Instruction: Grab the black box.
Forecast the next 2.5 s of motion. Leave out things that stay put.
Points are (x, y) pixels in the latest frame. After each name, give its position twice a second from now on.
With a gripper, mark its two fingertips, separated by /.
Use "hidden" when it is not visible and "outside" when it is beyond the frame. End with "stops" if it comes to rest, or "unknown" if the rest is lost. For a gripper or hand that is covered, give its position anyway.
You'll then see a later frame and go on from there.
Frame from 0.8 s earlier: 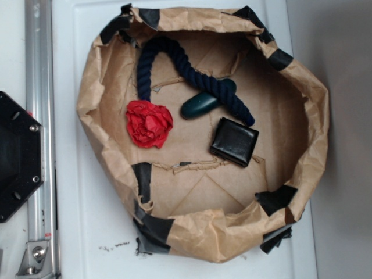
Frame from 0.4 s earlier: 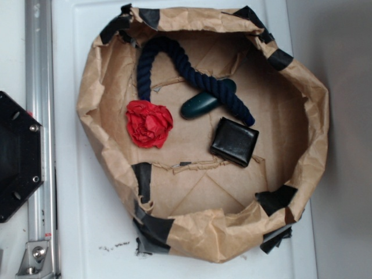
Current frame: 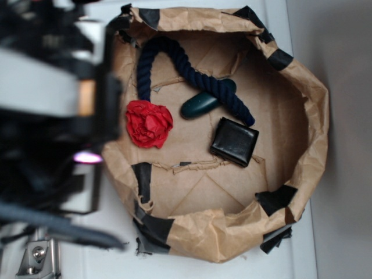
black robot gripper: (87, 186)/(96, 44) (160, 163)/(174, 56) (181, 123)/(203, 44) (210, 157)/(231, 80) (224, 181)/(241, 109) (216, 183)/(235, 116)

